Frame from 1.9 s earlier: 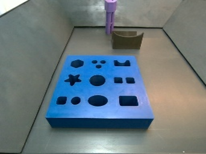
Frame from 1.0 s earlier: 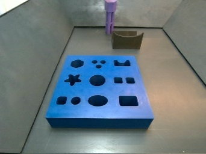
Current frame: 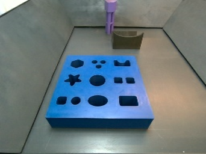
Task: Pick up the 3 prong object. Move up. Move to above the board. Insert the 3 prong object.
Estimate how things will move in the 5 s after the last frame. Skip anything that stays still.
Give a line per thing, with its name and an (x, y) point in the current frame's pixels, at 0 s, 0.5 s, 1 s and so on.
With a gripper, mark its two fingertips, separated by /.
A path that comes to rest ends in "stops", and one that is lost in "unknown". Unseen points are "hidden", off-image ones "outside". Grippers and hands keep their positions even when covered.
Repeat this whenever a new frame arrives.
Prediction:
purple three-prong peg: (110, 16) (110, 16) (110, 16) (110, 16) (110, 16) (110, 16) (110, 16) (111, 8) (113, 1) (115, 0) hidden
gripper: outside outside (120, 2)/(103, 3) (119, 7)/(103, 9) (116, 10)/(106, 11) (114, 10)/(107, 11) (114, 10)/(107, 11) (115, 0)/(108, 1) outside outside outside

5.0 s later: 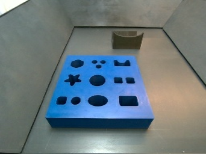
purple three-prong peg: hidden hidden hidden hidden (102, 0) (102, 4) (103, 20) (102, 32) (98, 37) (97, 37) (98, 39)
gripper: outside outside outside outside outside outside (113, 6)/(98, 6) (110, 23)/(97, 25) (106, 29)/(93, 31) (104, 28)/(91, 31) (105, 28)/(92, 31)

